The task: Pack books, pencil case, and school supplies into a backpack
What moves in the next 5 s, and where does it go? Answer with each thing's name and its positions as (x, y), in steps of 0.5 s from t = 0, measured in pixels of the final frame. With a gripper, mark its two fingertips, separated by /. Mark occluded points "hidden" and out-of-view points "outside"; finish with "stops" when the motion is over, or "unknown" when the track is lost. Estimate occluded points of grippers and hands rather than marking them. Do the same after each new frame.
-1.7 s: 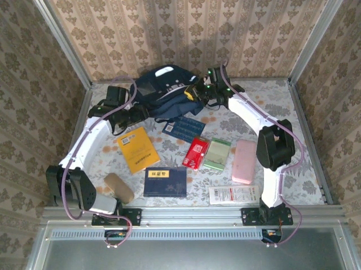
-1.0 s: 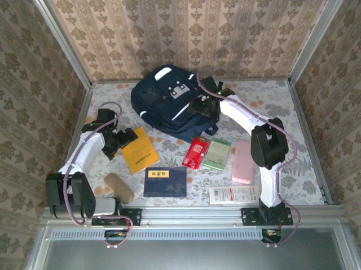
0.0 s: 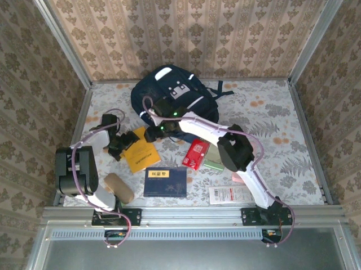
yellow book: (138, 150) (139, 149) (139, 148) (138, 147) (139, 143) (140, 125) (151, 114) (162, 113) (168, 114) (173, 116) (178, 119)
left gripper: (139, 140)/(124, 156) (139, 140)/(124, 155) (139, 140)/(125, 154) (139, 140)/(126, 153) (136, 135)/(121, 151) (136, 125)/(120, 146) (148, 115)/(134, 135) (159, 110)/(148, 123) (165, 109)/(156, 117) (170, 110)/(163, 116) (175, 110)/(171, 114)
right gripper: (145, 136)/(149, 143) (143, 136)/(152, 142) (142, 136)/(152, 141) (142, 136)/(148, 140) (144, 132)/(148, 136) (148, 117)/(151, 120) (162, 108)/(166, 111) (176, 110)/(180, 113) (181, 111)/(185, 114) (183, 112)/(186, 115) (185, 112)/(188, 115)

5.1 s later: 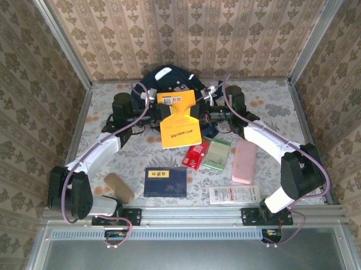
yellow book: (179, 119) (178, 111) (176, 102) (177, 97) (215, 109) (234, 125) (231, 127) stops
left gripper: (176, 110)/(172, 114) (174, 104)/(171, 108) (172, 97)/(169, 101) (172, 92)/(166, 105) (187, 93)/(181, 102) (196, 102)/(192, 107) (198, 103)/(193, 107) (199, 106)/(195, 111) (194, 96)/(189, 101) (197, 101)/(191, 106) (198, 104)/(194, 108)
right gripper: (185, 112)/(188, 115) (185, 109)/(188, 113) (186, 106)/(189, 111) (184, 104)/(187, 109) (218, 115)/(220, 119) (235, 130)/(237, 134) stops

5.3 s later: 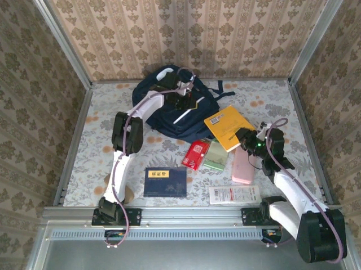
navy backpack: (175, 103) (174, 102) (172, 100) (170, 97) (166, 97) (164, 101) stops
yellow book: (230, 128) (209, 117) (182, 105) hidden (152, 94) hidden hidden hidden hidden hidden hidden
navy book with yellow label: (165, 182) (165, 182) (165, 182) (165, 182) (165, 182) (165, 182) (165, 182) (165, 181) (166, 176) (171, 173) (170, 174)
left gripper: (197, 105)/(195, 109) (188, 87)/(186, 90) (179, 71)/(178, 74) (174, 66)/(172, 70) (166, 67)/(165, 71) (174, 83)/(168, 90) (164, 114)/(157, 122) (145, 145)/(141, 151) (146, 149)/(140, 156) (153, 160)/(141, 169) (156, 161)/(146, 170)
right gripper: (234, 132)/(236, 136) (214, 119)/(216, 123) (190, 104)/(192, 108) (164, 97)/(166, 101) (169, 96)/(170, 103) (187, 124)/(187, 132) (174, 151)/(177, 159) (153, 170)/(158, 177) (157, 163)/(161, 169) (170, 151)/(173, 158) (172, 154)/(174, 161)

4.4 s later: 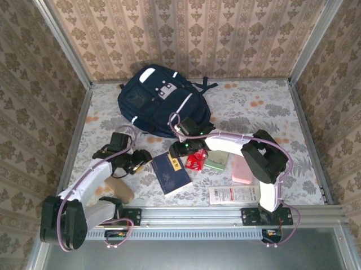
navy book with yellow label: (171, 173) (170, 174) (169, 175) (169, 167) (167, 149) (164, 139) (165, 135) (161, 110) (161, 101) (162, 102) (180, 107)
left gripper: (152, 159)/(140, 169) (155, 161)/(145, 170) (158, 163)/(149, 171) (159, 158)/(148, 167) (161, 144)/(148, 157) (163, 136)/(152, 147) (162, 130)/(156, 136) (158, 108)/(155, 112) (157, 99)/(155, 104) (158, 100)/(154, 109) (168, 99)/(161, 109)
right gripper: (170, 151)/(173, 158) (172, 153)/(174, 160) (173, 156)/(175, 162) (175, 150)/(177, 157) (175, 135)/(178, 140) (177, 128)/(180, 132) (180, 124)/(186, 130) (177, 116)/(183, 126) (175, 108)/(181, 122) (175, 108)/(179, 117) (190, 112)/(193, 116)

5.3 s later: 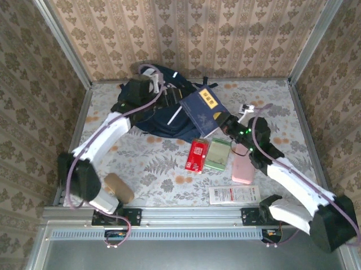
navy backpack: (164, 102) (164, 102) (164, 102) (164, 102) (164, 102) (164, 102) (164, 102) (161, 104) (157, 105) (146, 106) (130, 110)
navy book with yellow label: (205, 111) (227, 130) (227, 132) (226, 132) (225, 133) (223, 132) (206, 128) (180, 119) hidden hidden hidden
left gripper: (182, 93)/(174, 103) (190, 100)/(184, 105) (193, 102)/(184, 107) (193, 105)/(182, 110) (190, 107)/(184, 111) (184, 103)/(182, 107) (168, 82)/(166, 85) (164, 81)/(162, 84) (160, 78)/(158, 82) (140, 80)/(138, 84) (127, 93)/(125, 97)
right gripper: (214, 115)/(216, 119) (233, 133)/(235, 137) (233, 134)/(235, 138) (233, 134)/(235, 138) (231, 134)/(234, 138) (230, 133)/(232, 137) (213, 128)/(216, 132) (186, 118)/(188, 122) (165, 110)/(168, 114) (157, 105)/(160, 111) (171, 102)/(174, 109)

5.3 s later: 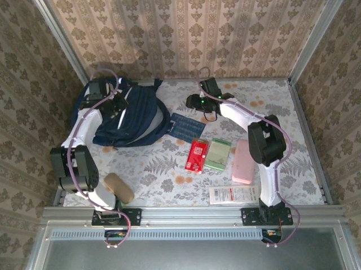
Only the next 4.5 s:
small blue book with barcode: (184, 129) (184, 132) (184, 136) (184, 139) (184, 139) (184, 139) (191, 132) (182, 119) (179, 116) (178, 114)
red packet: (197, 156) (193, 160) (189, 164) (185, 168) (185, 168) (184, 169) stops
left gripper: (128, 104)/(125, 108) (144, 116)/(133, 125) (164, 130)/(152, 137) (180, 141)/(168, 147) (180, 142)/(169, 147) (179, 141)/(171, 145) (181, 127)/(174, 133) (175, 114)/(164, 123) (172, 113)/(162, 121) (173, 112)/(166, 118)
right gripper: (187, 101)/(188, 108) (187, 114)/(190, 120) (190, 126)/(194, 133) (191, 135)/(197, 142) (188, 131)/(197, 136) (189, 133)/(194, 136) (195, 124)/(197, 129) (189, 114)/(192, 118) (187, 111)/(190, 114) (187, 109)/(190, 113)

